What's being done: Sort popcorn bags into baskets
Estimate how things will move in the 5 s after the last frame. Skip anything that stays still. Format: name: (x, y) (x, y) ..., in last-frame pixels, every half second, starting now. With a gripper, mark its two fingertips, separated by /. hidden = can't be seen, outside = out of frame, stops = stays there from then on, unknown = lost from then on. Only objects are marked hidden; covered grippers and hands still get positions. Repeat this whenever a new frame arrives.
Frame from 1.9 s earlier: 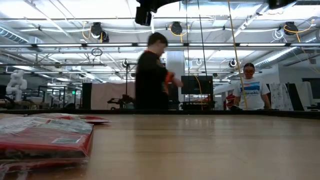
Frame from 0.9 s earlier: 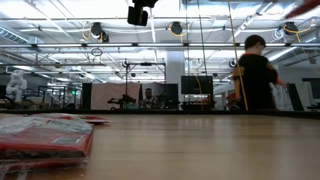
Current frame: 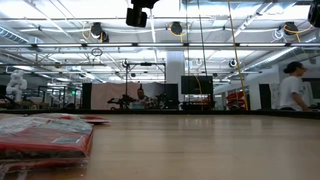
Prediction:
red wrapped popcorn bag: (70, 120) (70, 120) (70, 120) (70, 120) (70, 120) (70, 120) (70, 120) (70, 120) (70, 120) (107, 120) (134, 120)
robot's left gripper: outside (180, 2)/outside (180, 2)/outside (180, 3)/outside (125, 41)/(131, 27) (41, 83)/(48, 78) (54, 98)/(57, 97) (73, 114)/(80, 113) (45, 108)/(51, 109) (99, 117)/(106, 114) (109, 86)/(112, 82)
robot's right gripper: outside outside outside outside outside outside outside outside outside/(224, 5) (215, 14)/(217, 19) (223, 39)/(226, 44)

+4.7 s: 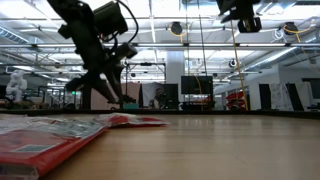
red wrapped popcorn bag: (131, 120) (135, 120) (139, 120) (142, 120) (149, 120) (155, 118) (160, 112) (161, 62) (179, 19) (184, 5) (176, 4)
robot's left gripper: (116, 102)/(122, 98) (101, 83)/(101, 79) (102, 114)/(101, 114) (106, 127)/(106, 127) (112, 126)/(113, 126) (130, 123)/(132, 122) (133, 122)/(136, 120) (121, 55)/(124, 49) (124, 5)/outside outside outside
robot's right gripper: (218, 24)/(220, 29) (202, 29)/(206, 35) (167, 71)/(173, 77) (170, 113)/(183, 121) (168, 120)/(184, 133) (168, 121)/(185, 135) (167, 121)/(173, 126) (165, 74)/(165, 75) (188, 12)/(188, 12) (193, 6)/(193, 5) outside

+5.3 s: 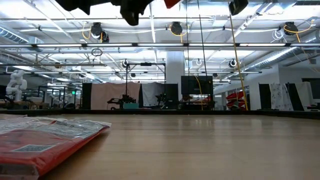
red wrapped popcorn bag: (173, 2) (171, 3) (171, 4) hidden hidden hidden hidden (115, 1) (119, 6) (154, 5) hidden
robot's left gripper: outside outside outside outside outside outside outside outside (123, 8)/outside (112, 4)/outside outside
robot's right gripper: outside (185, 1)/(185, 0) (193, 5)/outside (200, 1)/(203, 13) outside outside outside outside/(142, 10) outside outside outside

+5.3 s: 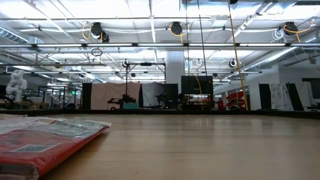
robot's right gripper: outside outside outside outside outside outside outside outside/(228, 4) outside/(223, 10) outside/(222, 2) outside

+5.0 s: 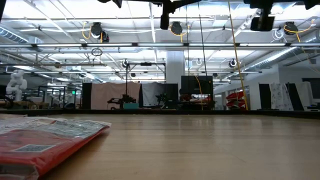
robot's left gripper: outside (180, 8)/outside (156, 1)/outside outside outside outside outside outside outside (138, 0)/outside outside

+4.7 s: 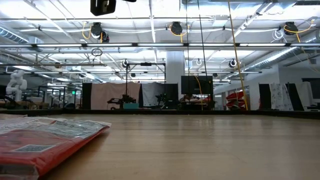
red wrapped popcorn bag: (41, 142) (41, 142) (41, 142) (41, 142) (51, 142) (128, 87) hidden hidden hidden hidden (180, 9)
robot's left gripper: (134, 1)/outside (123, 3)/outside (66, 67)/(68, 49) (65, 122)/(60, 121) (73, 133)/(72, 133) (123, 57)/(123, 57) outside outside outside outside outside
robot's right gripper: outside outside outside outside outside outside outside outside outside outside (178, 1)/(178, 1)

